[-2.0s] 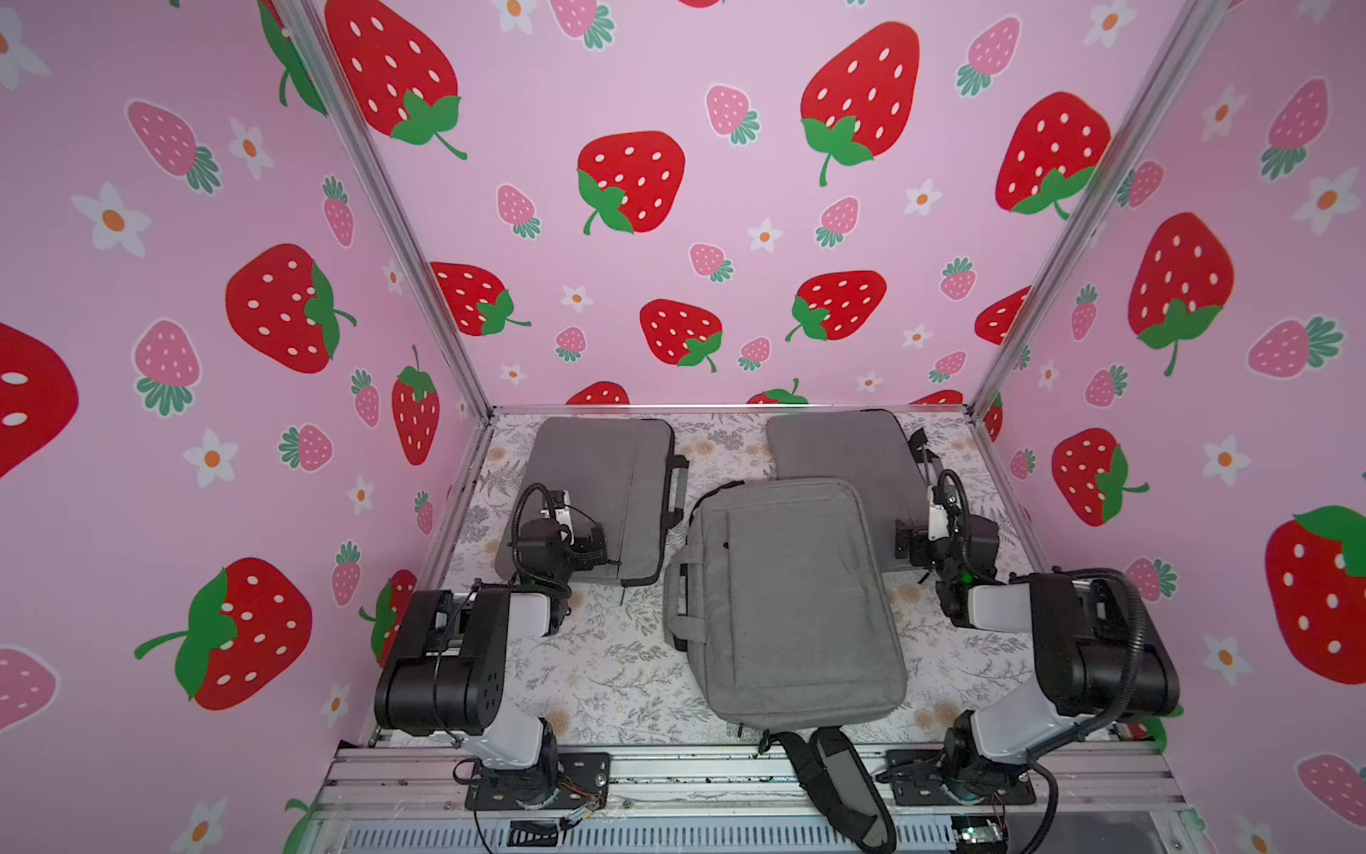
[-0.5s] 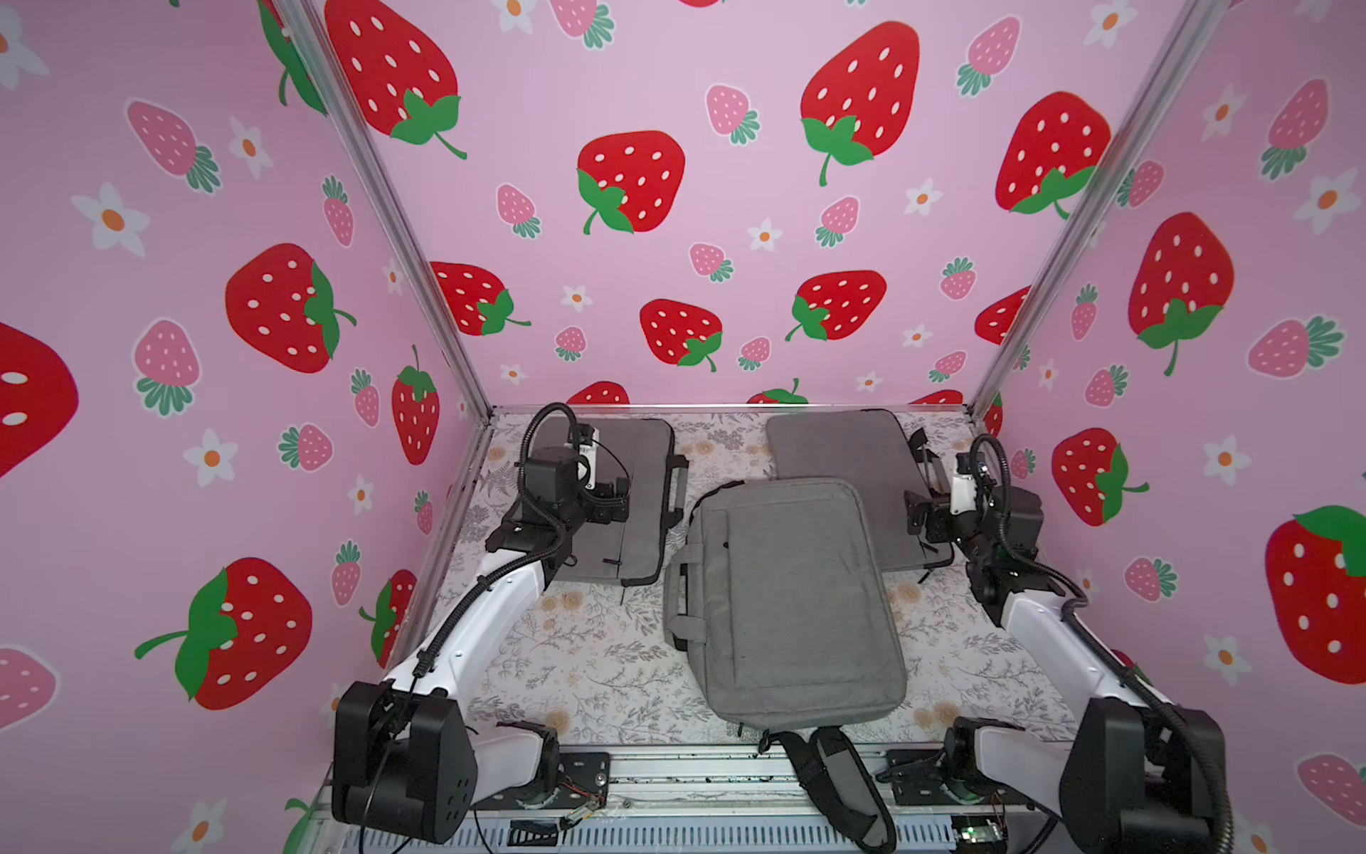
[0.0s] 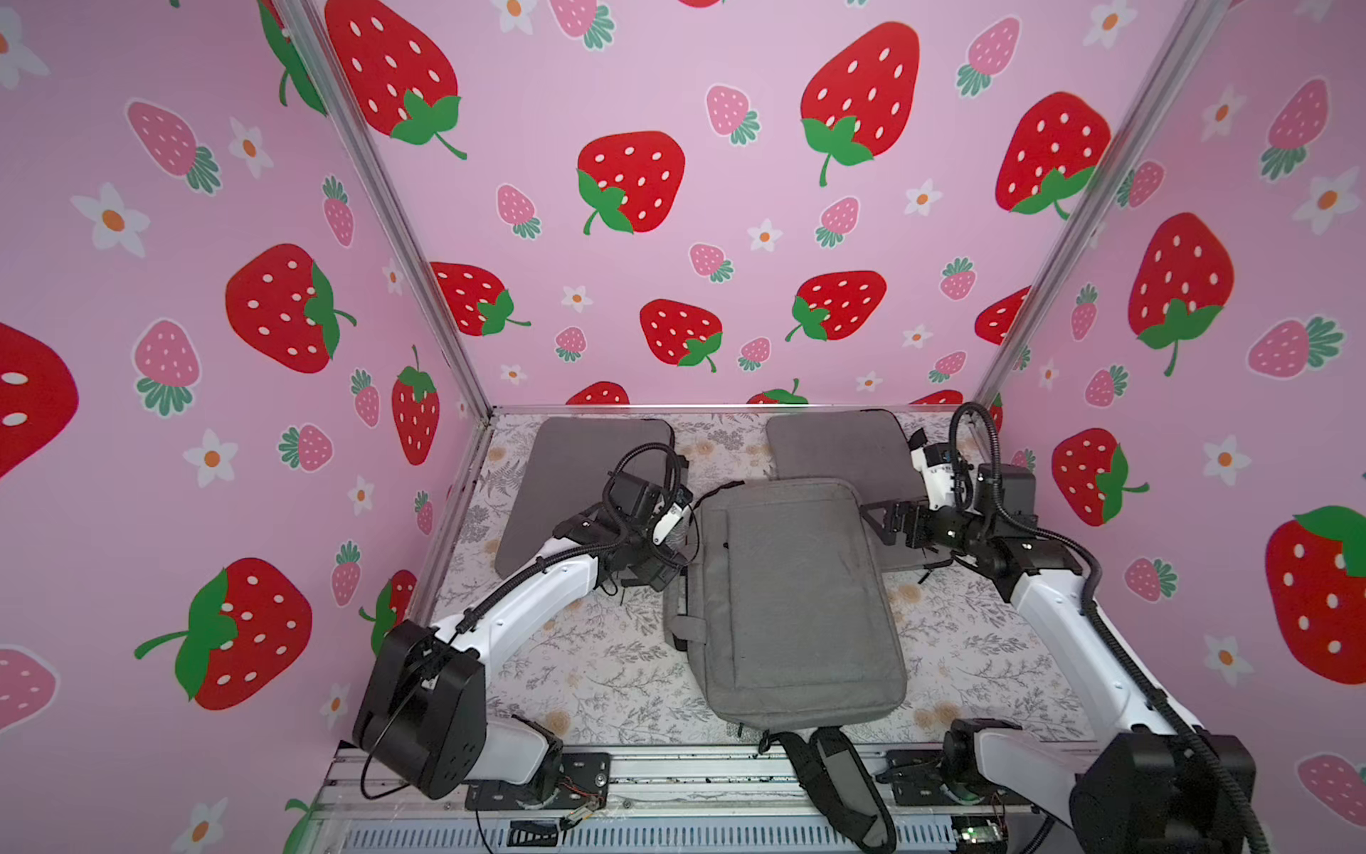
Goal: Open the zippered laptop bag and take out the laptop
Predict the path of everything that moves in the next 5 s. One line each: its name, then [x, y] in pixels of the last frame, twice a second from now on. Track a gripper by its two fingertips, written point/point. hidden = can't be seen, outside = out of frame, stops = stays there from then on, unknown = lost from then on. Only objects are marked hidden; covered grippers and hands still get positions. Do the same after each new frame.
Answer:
slim grey laptop bag: [593, 497] [593, 497] [592, 493] [591, 483] [598, 485] [608, 497] [613, 497] [615, 497] [615, 491] [611, 472] [615, 472]
robot's left gripper: [637, 527]/[674, 564] [637, 546]/[662, 585] [634, 556]/[651, 583] [653, 543]/[658, 548] [675, 531]/[678, 533] [683, 550]/[699, 556] [640, 579]/[673, 563] [635, 600]/[650, 564] [631, 569]/[631, 565] [626, 534]/[627, 531] [628, 537]/[629, 534]
robot's right gripper: [860, 507]/[898, 506] [811, 532]/[845, 531] [801, 535]/[835, 535] [795, 527]/[827, 531] [781, 510]/[810, 518] [769, 514]/[797, 523] [762, 509]/[789, 520] [742, 513]/[769, 524] [725, 520]/[749, 527] [679, 546]/[696, 543] [668, 547]/[684, 543]

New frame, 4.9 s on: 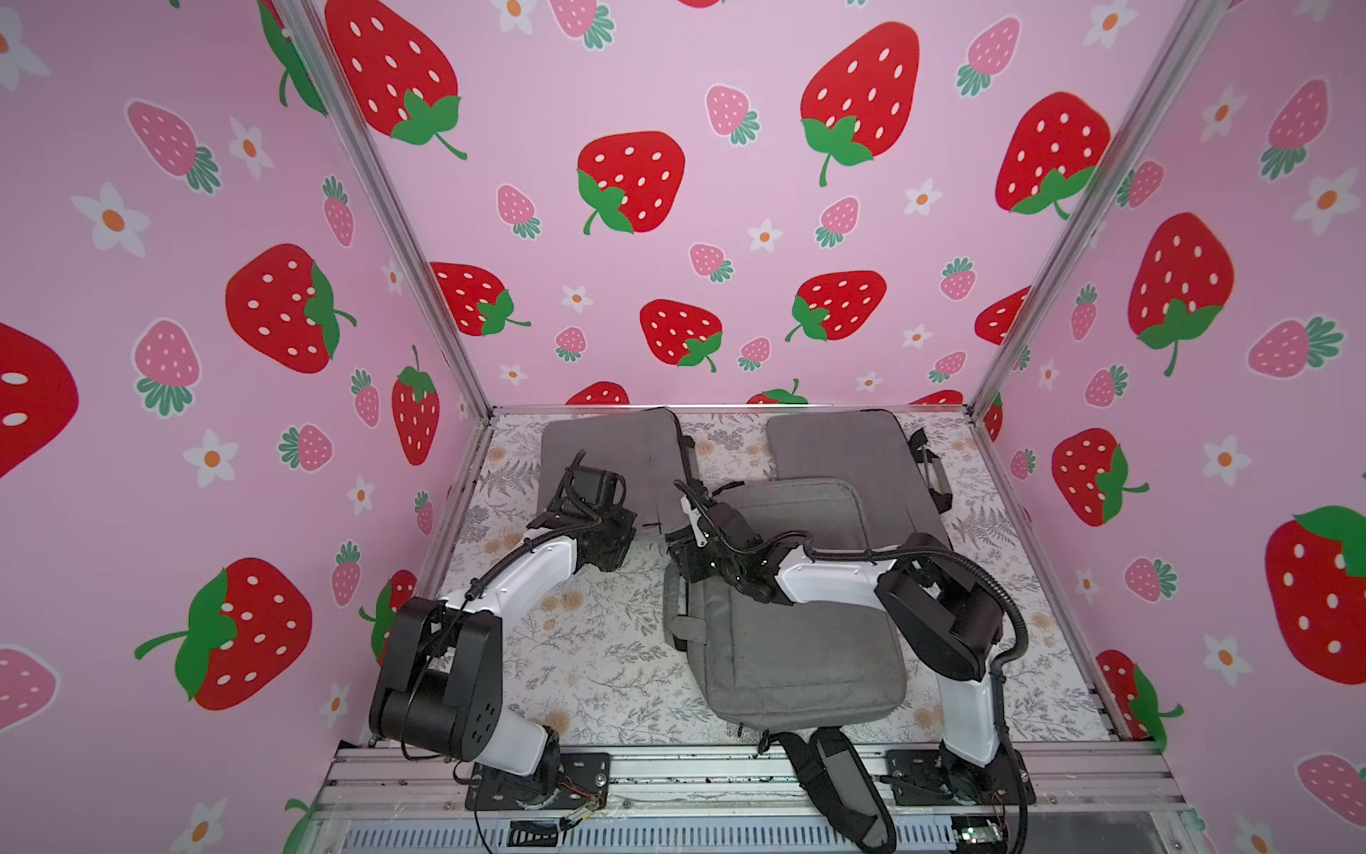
robot's left gripper: [628, 537]/[629, 534] [629, 538]/[631, 535] [630, 538]/[631, 536] [630, 538]/[632, 535] [629, 538]/[630, 535] [620, 541]/[621, 538] [611, 540]/[612, 537] [597, 545]/[598, 543] [597, 552]/[599, 550] stops
robot's right gripper: [671, 550]/[687, 546] [660, 547]/[679, 541] [658, 548]/[677, 543] [669, 545]/[676, 544] [678, 547]/[678, 547] [688, 550]/[688, 550] [687, 548]/[687, 548] [706, 548]/[725, 542] [678, 517]/[704, 517] [674, 510]/[699, 514] [683, 475]/[709, 482]

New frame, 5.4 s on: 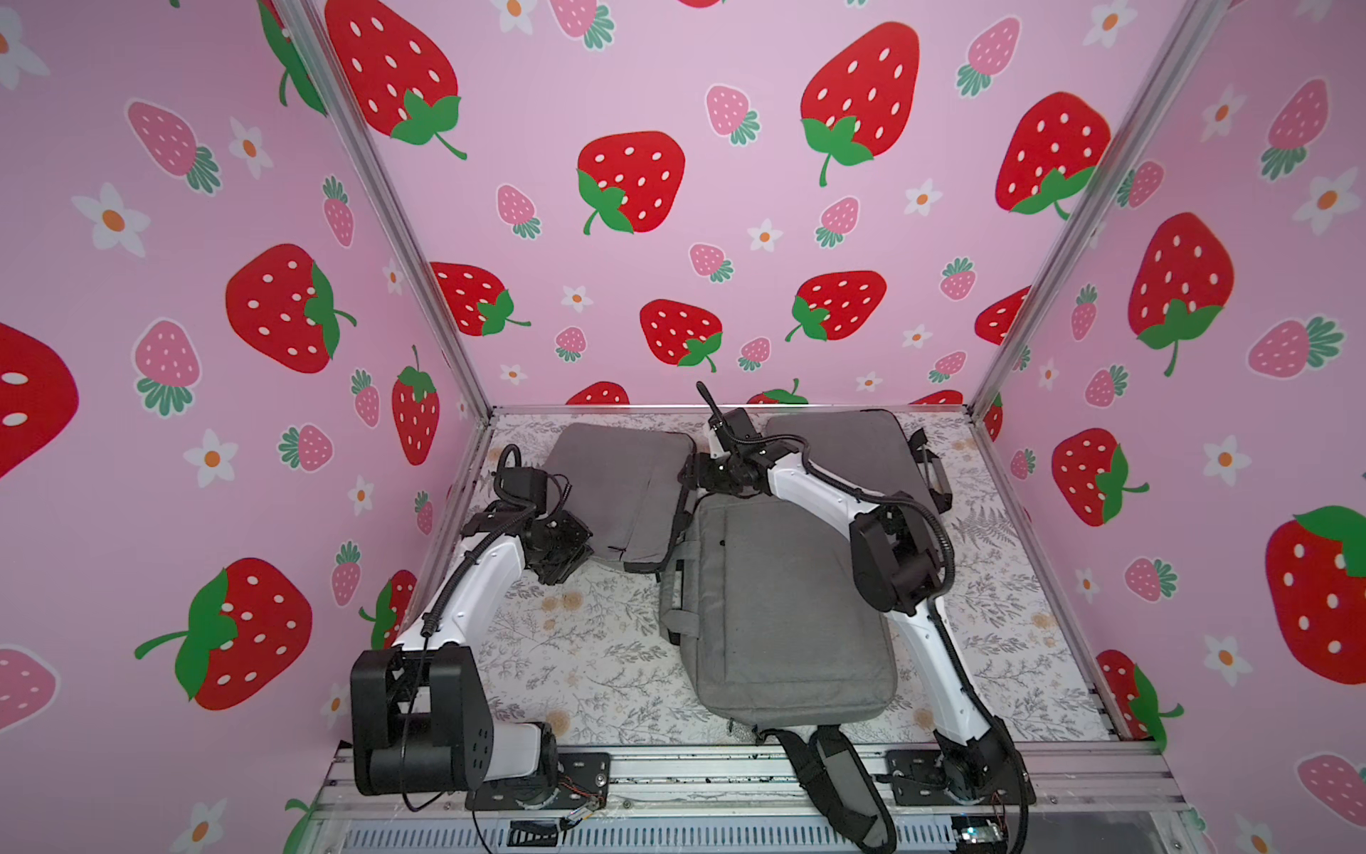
robot's left gripper: [589, 554]/[591, 552] [590, 554]/[592, 552] [584, 574]/[586, 572] [580, 594]/[582, 592] [575, 577]/[577, 574] stops
robot's right gripper: [680, 477]/[705, 483] [671, 481]/[690, 489] [670, 495]/[672, 496] [682, 501]/[695, 504] [687, 493]/[700, 494] [683, 495]/[698, 493] [676, 491]/[691, 488] [687, 490]/[687, 490] [679, 460]/[679, 460] [683, 505]/[699, 501] [674, 506]/[692, 501]

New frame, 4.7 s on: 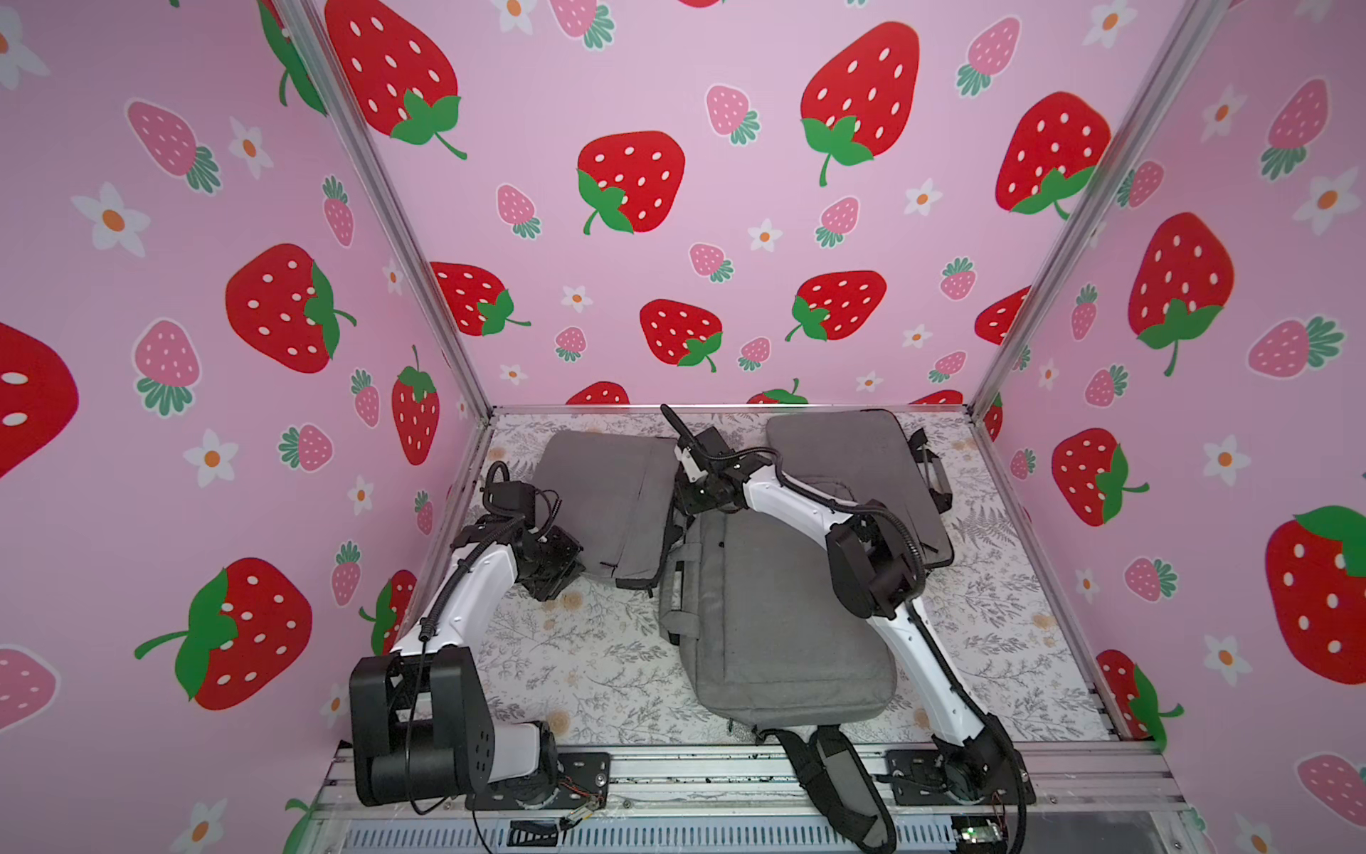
robot's right gripper: [674, 503]/[692, 499] [682, 510]/[693, 506] [688, 505]/[689, 504] [663, 465]/[664, 465] [635, 500]/[647, 498] [633, 485]/[670, 477] [672, 552]/[696, 545] [672, 589]/[689, 578] stops

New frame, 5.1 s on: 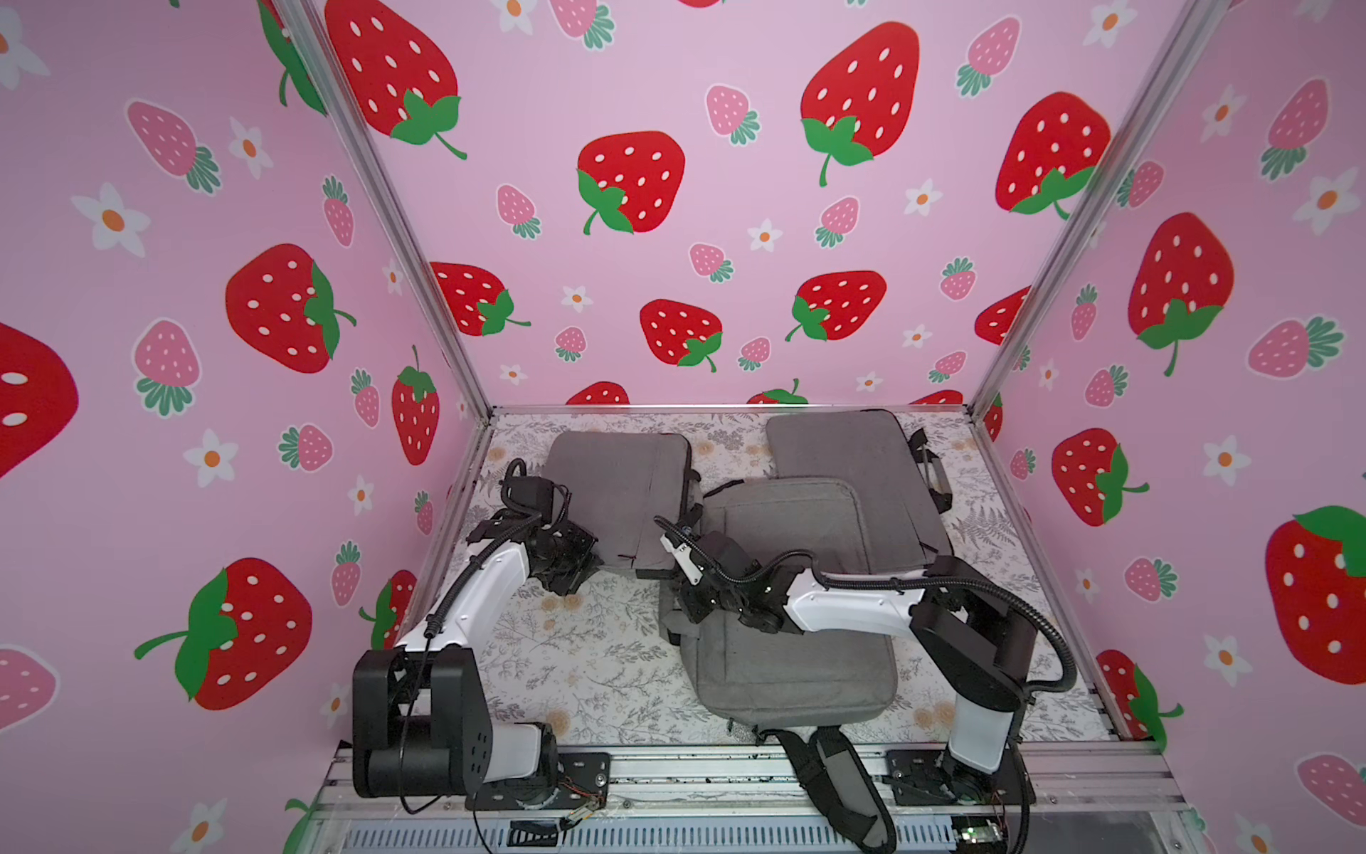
robot's right gripper: [673, 583]/[681, 578] [671, 584]/[681, 577] [674, 580]/[677, 578] [682, 582]/[683, 581] [684, 586]/[686, 585] [702, 579]/[705, 576] [687, 593]/[694, 584] [669, 590]/[678, 576] stops

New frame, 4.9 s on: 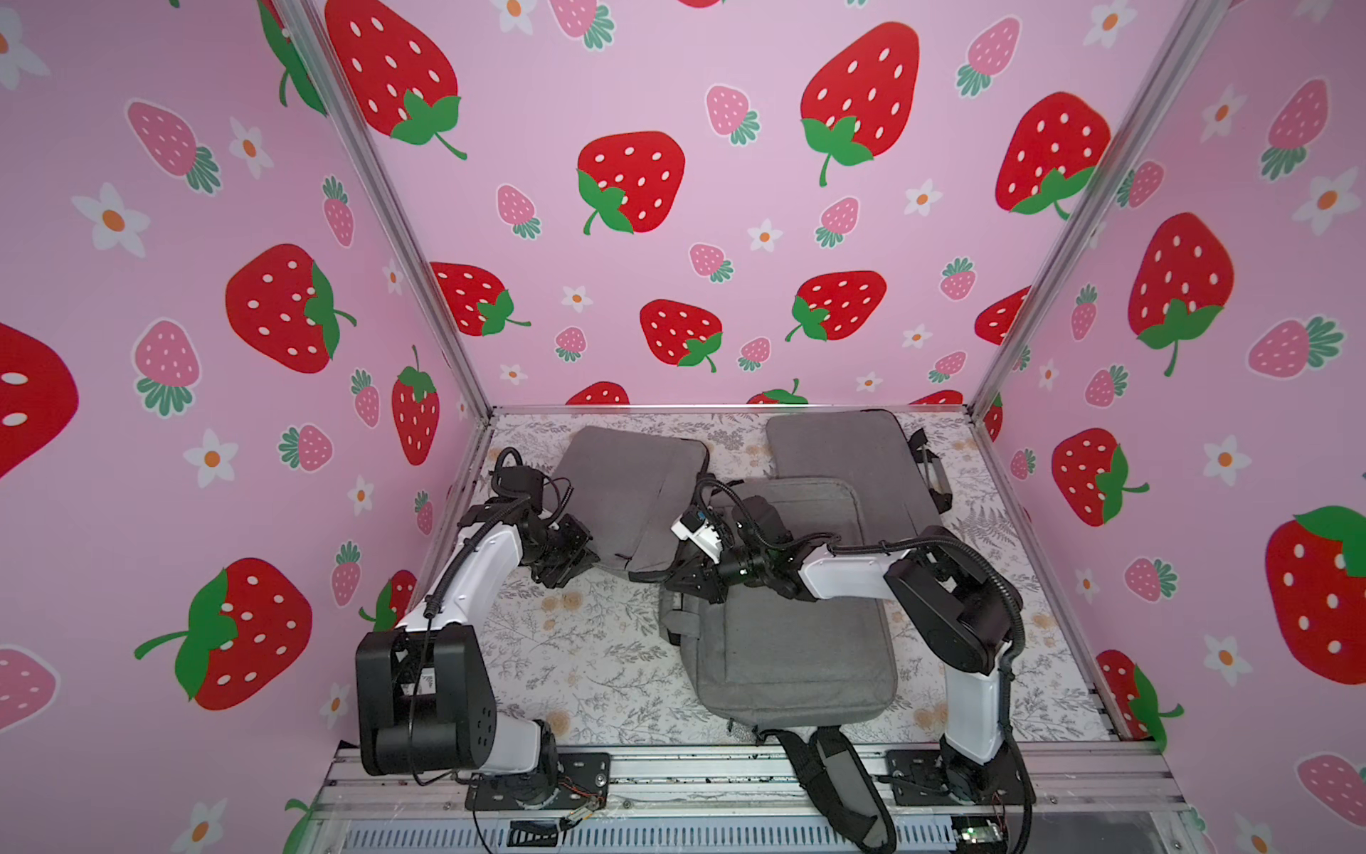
slim grey laptop bag: [623, 497] [624, 499] [625, 496] [621, 502] [612, 520] [610, 530] [610, 534] [610, 534] [610, 534] [607, 526] [604, 517]
robot's left gripper: [596, 562]/[598, 559] [597, 562]/[599, 560] [598, 560]/[599, 558] [591, 562]/[593, 560] [586, 589]/[588, 587] [584, 615]/[586, 613] [570, 632]/[589, 613] [615, 567]/[650, 558] [660, 560]/[692, 565] [670, 559]/[671, 560] [653, 526]/[654, 527]
robot's right gripper: [666, 586]/[667, 584] [678, 586]/[678, 586] [688, 568]/[688, 568] [698, 539]/[698, 539] [704, 499]/[704, 499] [715, 467]/[715, 467] [707, 462]/[708, 461] [717, 453]/[734, 443] [739, 500]/[767, 485] [756, 534]/[785, 524] [726, 527]/[745, 533]

